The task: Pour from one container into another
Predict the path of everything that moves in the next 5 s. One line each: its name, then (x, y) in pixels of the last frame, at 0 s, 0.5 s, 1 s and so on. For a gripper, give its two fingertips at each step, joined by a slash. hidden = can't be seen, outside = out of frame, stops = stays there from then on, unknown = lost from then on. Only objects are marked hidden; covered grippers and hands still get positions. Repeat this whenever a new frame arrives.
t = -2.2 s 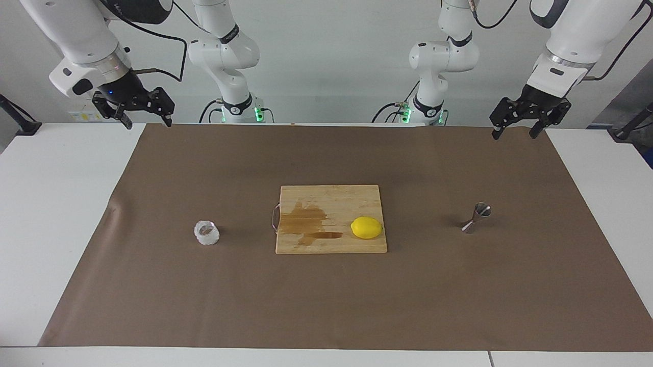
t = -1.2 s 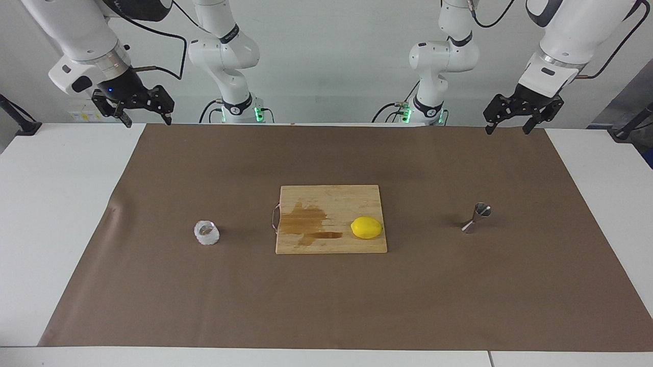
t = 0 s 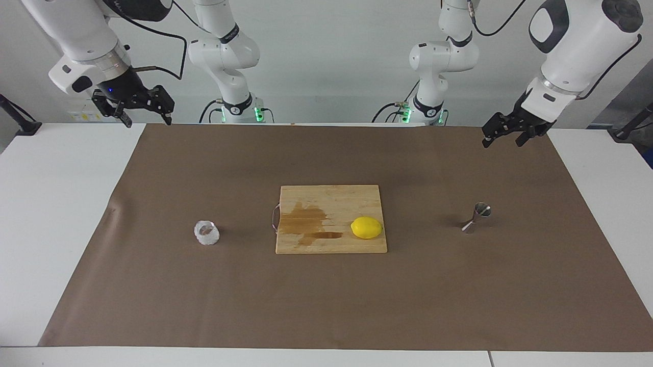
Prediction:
robot's left gripper: (487, 144)/(518, 143) (493, 190)/(516, 182) (499, 211)/(504, 191) (498, 221)/(489, 196) (501, 226)/(486, 201) (496, 228)/(480, 203) (494, 226)/(478, 201) (491, 223)/(476, 200) (485, 221)/(474, 203) stops

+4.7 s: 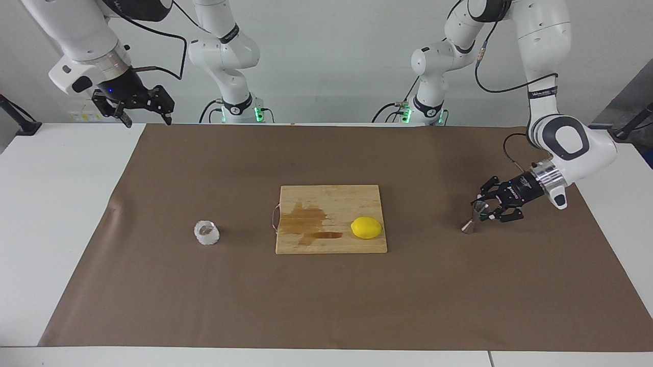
metal jigger: (474, 217) (472, 217) (461, 216) (413, 212) (355, 214) (330, 211) (317, 209) (314, 208) stops
robot's left gripper: (482, 219)/(474, 206) (480, 219)/(472, 206) (468, 221)/(459, 206) (420, 218)/(412, 201) (356, 217)/(346, 203) (330, 212)/(319, 200) (321, 213)/(310, 202) (318, 211)/(308, 200) (316, 210)/(305, 199) (317, 211)/(303, 196) (321, 211)/(301, 191)

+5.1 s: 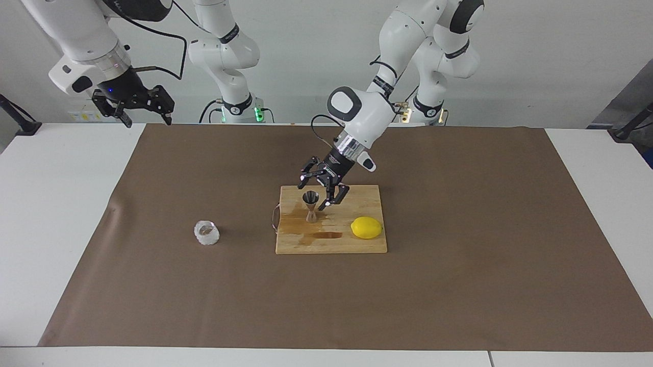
robot's left gripper: (320, 210)/(300, 190) (321, 205)/(302, 185) (332, 211)/(319, 186) (348, 212)/(347, 189) (384, 216)/(390, 195) (408, 207)/(430, 194) (454, 192)/(482, 186) (479, 174)/(511, 169) (488, 159)/(520, 155) (493, 151)/(526, 148) (496, 144)/(531, 142)
robot's right gripper: (131, 124)/(168, 122) (132, 123)/(169, 120) (129, 135)/(167, 125) (117, 162)/(150, 143) (147, 192)/(164, 167) (173, 219)/(186, 193) (194, 234)/(205, 208) (197, 242)/(209, 216) (202, 245)/(214, 219) (204, 248)/(216, 223) (210, 245)/(216, 231)

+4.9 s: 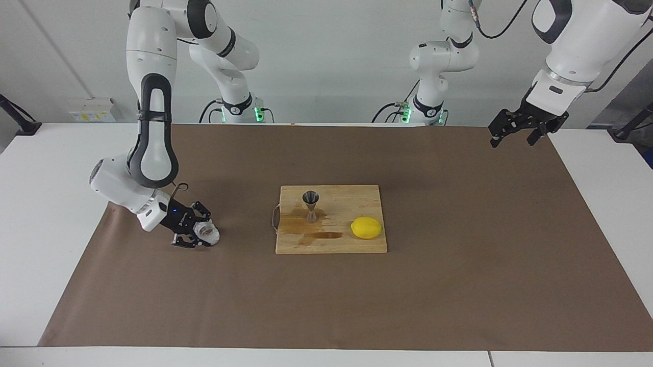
small clear glass: (206, 232) (209, 232) (238, 212) (267, 196) (293, 191) (297, 192) (296, 192) stops
robot's right gripper: (209, 245)/(216, 230) (213, 245)/(219, 231) (236, 227)/(242, 212) (270, 208)/(274, 193) (288, 205)/(292, 191) stops

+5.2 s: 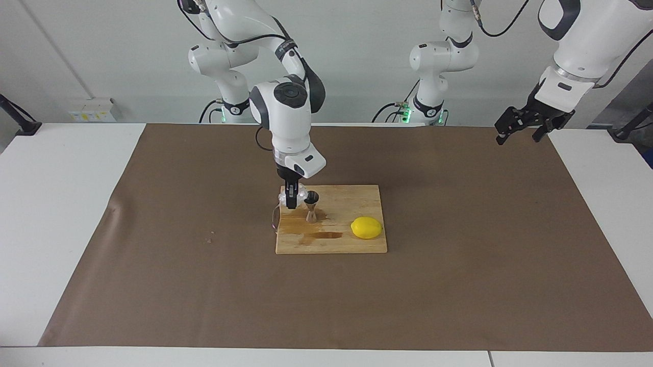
small clear glass: (293, 196) (292, 196) (289, 198) (295, 195) (293, 195) (274, 198) (236, 205) (212, 214) (207, 226) stops
robot's right gripper: (292, 208)/(292, 195) (291, 208)/(291, 196) (288, 210)/(289, 197) (292, 208)/(294, 195) (289, 208)/(292, 195) (271, 213)/(275, 199) (237, 218)/(241, 204) (214, 228)/(219, 215) (210, 238)/(215, 225) (206, 242)/(215, 219) (203, 227)/(216, 202)

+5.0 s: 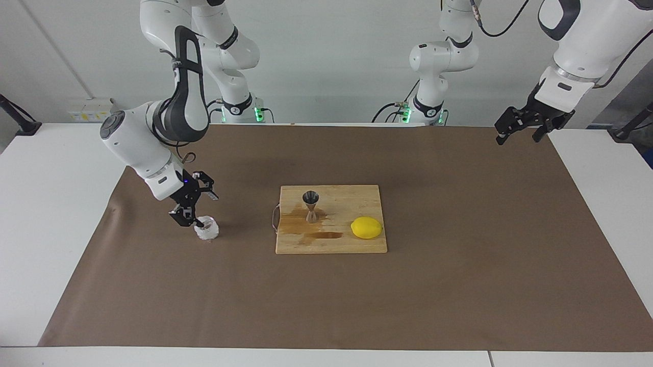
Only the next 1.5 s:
robot's right gripper: (202, 226)/(216, 201) (199, 216)/(221, 195) (196, 193)/(225, 185) (177, 158)/(209, 158)

